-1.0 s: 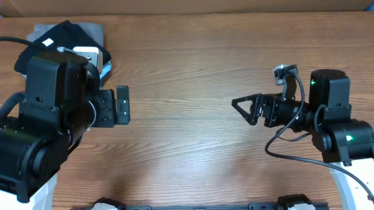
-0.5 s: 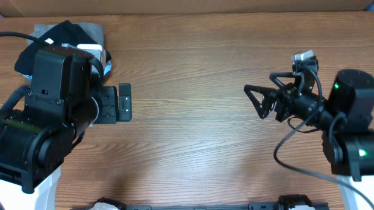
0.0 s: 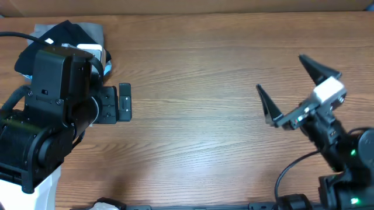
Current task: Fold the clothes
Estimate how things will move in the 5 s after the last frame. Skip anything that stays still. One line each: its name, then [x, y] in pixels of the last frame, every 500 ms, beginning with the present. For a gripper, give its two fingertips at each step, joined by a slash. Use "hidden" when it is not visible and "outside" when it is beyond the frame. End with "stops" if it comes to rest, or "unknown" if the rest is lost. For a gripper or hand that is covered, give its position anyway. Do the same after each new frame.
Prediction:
robot's left gripper: [80, 93]/[125, 92] [80, 93]/[125, 92] [80, 93]/[125, 92] [80, 93]/[125, 92] [80, 92]/[125, 92] [78, 60]/[124, 60] [90, 87]/[130, 96] [101, 116]/[137, 124] [114, 121]/[145, 128] stops
robot's right gripper: [258, 86]/[297, 59] [251, 123]/[285, 105] [243, 132]/[272, 115] [241, 134]/[268, 117] stops

